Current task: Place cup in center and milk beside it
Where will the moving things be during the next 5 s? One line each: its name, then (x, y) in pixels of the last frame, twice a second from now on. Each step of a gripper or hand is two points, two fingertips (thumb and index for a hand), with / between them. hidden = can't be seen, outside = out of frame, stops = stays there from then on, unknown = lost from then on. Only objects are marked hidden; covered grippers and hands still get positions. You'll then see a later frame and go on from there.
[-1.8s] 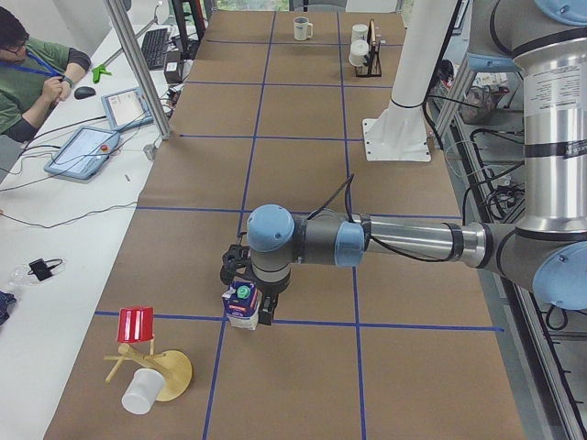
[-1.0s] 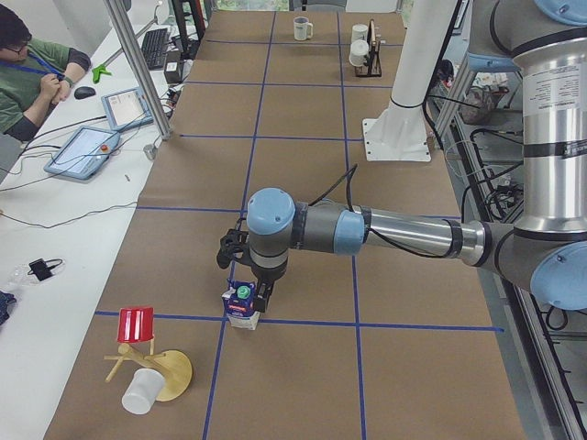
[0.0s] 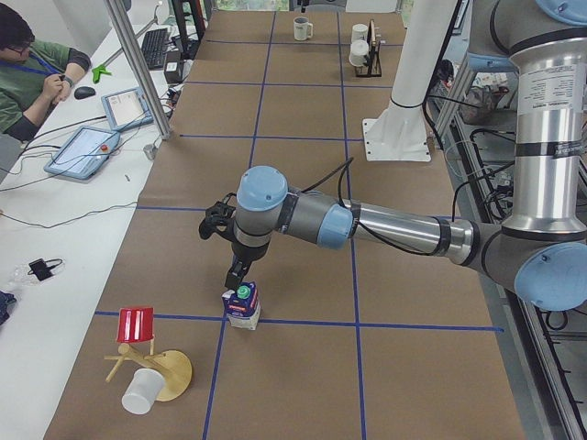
white mug: (303, 28) (303, 28) (303, 28) (303, 28) (301, 27) (299, 26) (284, 20) (282, 42) (286, 78) (290, 113) (292, 125)
robot's right gripper: (304, 13)/(300, 5) (307, 16)/(304, 7) (303, 17)/(301, 10) (303, 19)/(302, 14) (305, 19)/(305, 18) (300, 16)/(300, 16) (286, 4)/(285, 4) (267, 26)/(267, 26) (274, 77)/(274, 76) (292, 110)/(292, 110) (295, 116)/(296, 115)

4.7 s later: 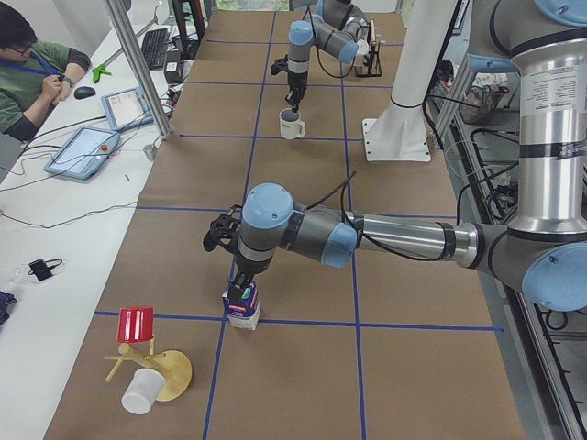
blue and white milk carton: (242, 306) (242, 306) (242, 306) (242, 306) (242, 306) (242, 306) (242, 306) (242, 307) (243, 293) (244, 278) (245, 262)
robot's left gripper: (237, 296)/(254, 267) (237, 297)/(254, 268) (237, 297)/(254, 268) (230, 284)/(249, 256) (216, 284)/(235, 257) (201, 277)/(227, 258) (208, 280)/(230, 265) (228, 291)/(236, 284) (234, 282)/(238, 279) (237, 250)/(238, 249) (236, 241)/(237, 240)
robot's right gripper: (294, 113)/(295, 112) (292, 118)/(294, 117) (279, 100)/(286, 94) (259, 56)/(265, 46) (270, 14)/(270, 6) outside outside outside outside stops

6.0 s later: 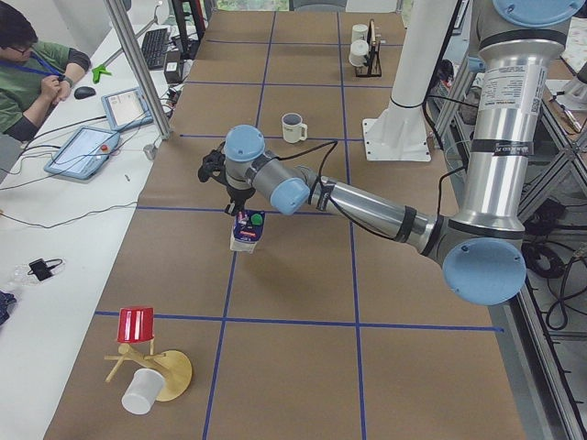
blue and white milk carton: (247, 231) (255, 188) (270, 151) (282, 136) (289, 134) (294, 132) (291, 132) stops
robot's left gripper: (239, 209)/(240, 208) (247, 166)/(247, 165) (265, 125)/(265, 124) (278, 113)/(279, 112) (288, 110)/(288, 109) (290, 111)/(290, 111) (288, 112)/(289, 110) (285, 115)/(290, 101) (252, 139)/(265, 123) (208, 226)/(230, 206) (231, 309)/(247, 277)

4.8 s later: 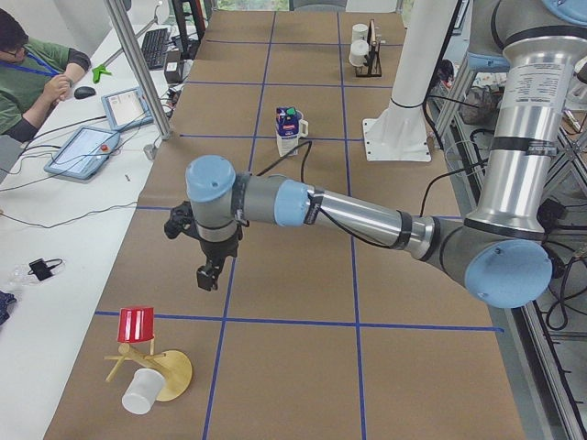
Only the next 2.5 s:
hand on the right: (62, 88)/(57, 99) (62, 88)/(56, 100) (62, 88)/(56, 99) (62, 87)/(57, 98) (61, 84)/(56, 94) (58, 77)/(54, 85)
robot's left gripper: (213, 286)/(232, 257) (247, 332)/(261, 299) (254, 342)/(267, 307) (259, 344)/(271, 310) (261, 344)/(273, 309) (264, 346)/(275, 311)

